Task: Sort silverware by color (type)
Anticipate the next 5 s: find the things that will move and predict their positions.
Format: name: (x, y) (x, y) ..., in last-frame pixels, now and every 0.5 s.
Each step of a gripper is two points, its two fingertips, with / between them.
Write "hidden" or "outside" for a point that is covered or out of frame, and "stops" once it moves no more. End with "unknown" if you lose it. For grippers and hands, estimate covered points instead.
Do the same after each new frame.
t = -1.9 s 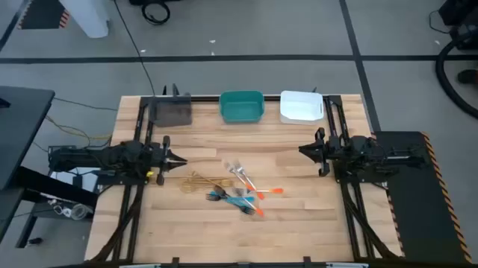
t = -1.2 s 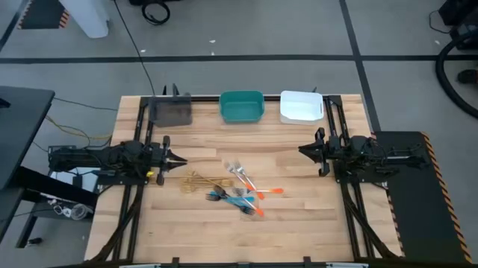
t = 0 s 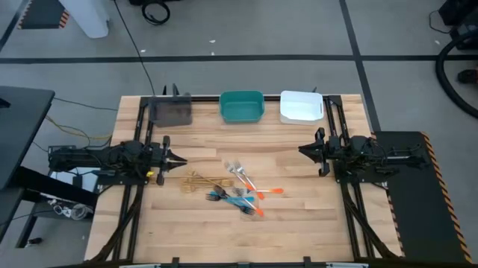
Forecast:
robot's left gripper: (187, 162)/(187, 163) (187, 161)/(187, 163) (187, 160)/(187, 162) (184, 155)/(183, 157) (182, 142)/(183, 144) (182, 142)/(182, 144) (173, 135)/(173, 137) (175, 135)/(175, 137) (187, 136)/(187, 138) (194, 145)/(194, 147) (197, 157)/(197, 159)
robot's right gripper: (299, 150)/(298, 148) (299, 150)/(298, 147) (301, 147)/(300, 145) (302, 145)/(302, 143) (300, 140)/(300, 138) (303, 134)/(303, 132) (306, 131)/(306, 129) (303, 124)/(303, 122) (283, 123)/(283, 121) (263, 133)/(263, 131) (250, 152)/(250, 150)

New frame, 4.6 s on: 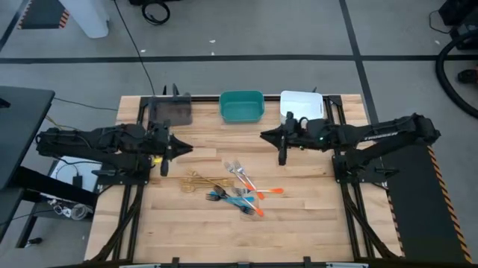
robot's left gripper: (193, 149)/(193, 150) (199, 159)/(199, 160) (205, 161)/(205, 163) stops
robot's right gripper: (260, 137)/(260, 135) (249, 156)/(249, 154) (246, 174)/(246, 172) (246, 186)/(247, 183) (252, 190)/(252, 184) (261, 193)/(261, 187) (259, 194)/(260, 187) (263, 194)/(263, 188) (261, 195)/(261, 189) (262, 189)/(262, 185) (259, 189)/(259, 184)

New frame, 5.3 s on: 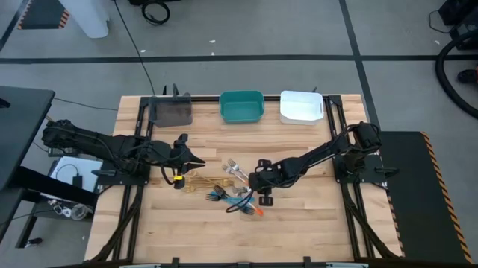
orange-handled fork: (258, 190) (261, 189) (260, 187) (258, 186) (255, 183) (252, 179) (247, 167) (246, 153) (246, 144) (246, 138) (246, 128)
robot's right gripper: (255, 189)/(255, 184) (257, 188)/(257, 185) (257, 188)/(257, 187) (254, 186)/(254, 186) (250, 184)/(250, 184) (246, 179)/(246, 178) (243, 167)/(243, 167) (241, 153)/(240, 153) (242, 145)/(242, 144) (241, 138)/(241, 137) (240, 128)/(240, 128)

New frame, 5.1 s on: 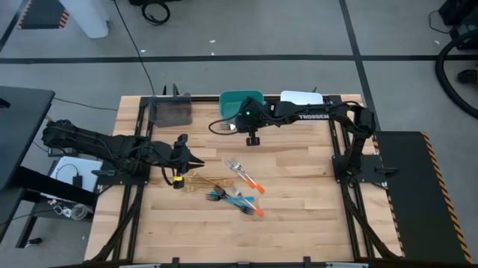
orange-handled fork: (246, 126) (246, 112) (247, 105) (247, 100) (244, 100) (243, 102) (244, 103) (245, 104) (244, 106) (244, 108) (243, 110)
robot's left gripper: (204, 163)/(204, 165) (205, 163)/(205, 164) (205, 161)/(205, 163) (207, 154)/(207, 156) stops
robot's right gripper: (240, 127)/(240, 126) (238, 113)/(238, 112) (239, 104)/(239, 104) (237, 97)/(237, 96) (238, 97)/(238, 97) (237, 101)/(237, 101) (239, 103)/(239, 103) (240, 103)/(240, 103) (241, 104)/(242, 100) stops

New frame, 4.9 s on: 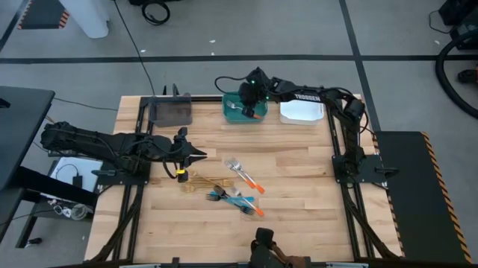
robot's left gripper: (207, 155)/(207, 157) (207, 154)/(207, 156) (207, 154)/(207, 156) (207, 154)/(207, 156) (206, 155)/(206, 157) (203, 157)/(203, 158) (202, 161)/(202, 163) stops
robot's right gripper: (240, 102)/(241, 97) (239, 107)/(241, 102) (240, 113)/(241, 108) (239, 123)/(240, 118) (238, 135)/(240, 130) (238, 148)/(240, 143) (240, 155)/(242, 150) (239, 162)/(241, 157) (239, 170)/(241, 164) (243, 173)/(244, 168) (243, 173)/(245, 168)

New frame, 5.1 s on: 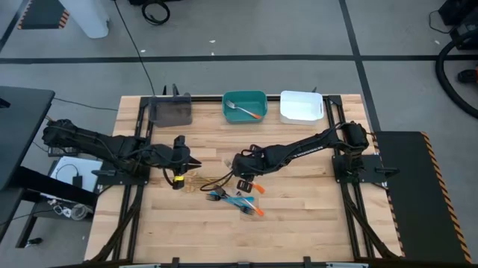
orange-handled fork: (248, 176) (248, 176) (248, 176) (248, 176) (250, 174) (250, 174) (250, 174) (249, 173) (251, 170) (251, 164) (250, 152)
robot's right gripper: (241, 173)/(243, 168) (242, 174)/(244, 168) (242, 173)/(244, 168) (244, 174)/(246, 169) (247, 175)/(249, 171) (248, 175)/(248, 174) (248, 175)/(249, 174) (248, 174)/(248, 173) (248, 170)/(249, 169) (248, 164)/(248, 164) (247, 151)/(248, 150)

